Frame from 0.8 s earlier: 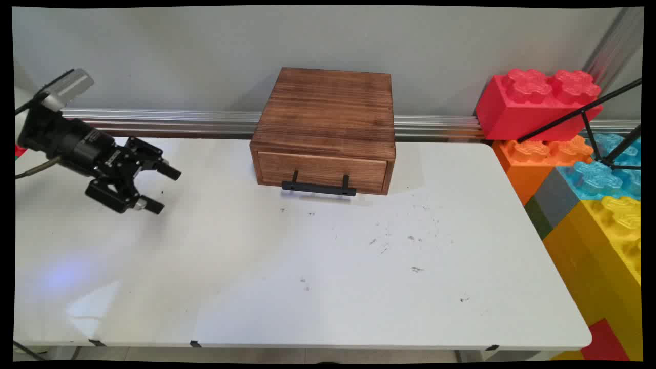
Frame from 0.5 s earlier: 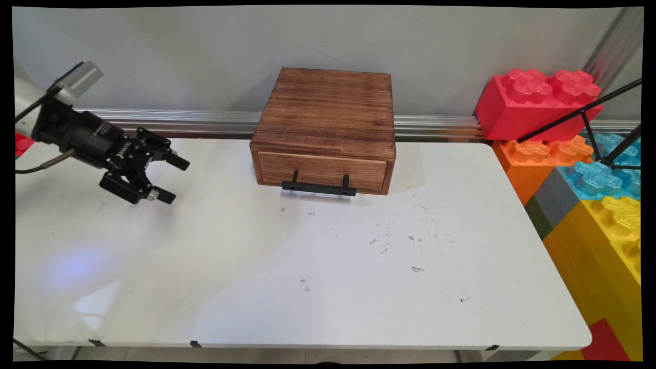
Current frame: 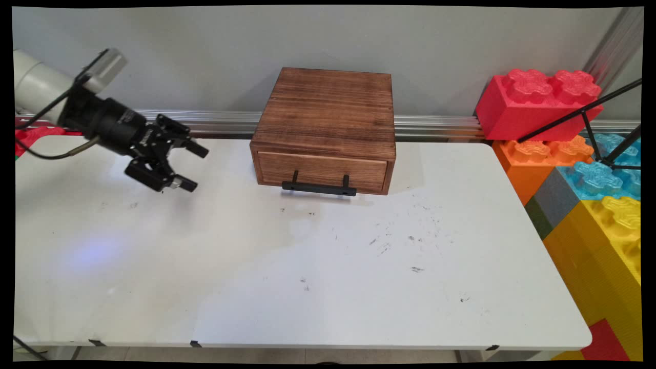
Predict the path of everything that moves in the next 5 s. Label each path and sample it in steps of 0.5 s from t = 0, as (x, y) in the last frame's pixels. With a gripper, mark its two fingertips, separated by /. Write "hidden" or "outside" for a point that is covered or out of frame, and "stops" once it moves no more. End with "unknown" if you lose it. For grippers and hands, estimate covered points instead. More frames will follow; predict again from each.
wooden drawer with black handle: (325, 144) (325, 144) (325, 144) (325, 144) (325, 144) (325, 144) (325, 144) (325, 144) (324, 147) (324, 149) (323, 162)
black robot gripper: (206, 154)/(195, 188) (247, 139)/(241, 173) (267, 147)/(263, 181) (286, 157)/(283, 190) (304, 166)/(303, 200) (314, 174)/(313, 208) (320, 179)/(318, 212) (321, 183)/(320, 217) (320, 189)/(319, 223) (319, 194)/(318, 230) (317, 210)/(315, 249)

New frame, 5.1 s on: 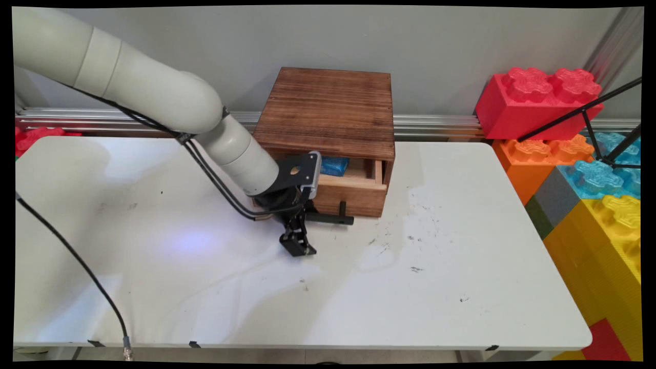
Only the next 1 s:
wooden drawer with black handle: (323, 164) (321, 179) (318, 195)
blue packet: (324, 162) (321, 176) (318, 189)
black robot gripper: (317, 212)/(315, 252) (313, 232)/(310, 275) (309, 252)/(304, 297)

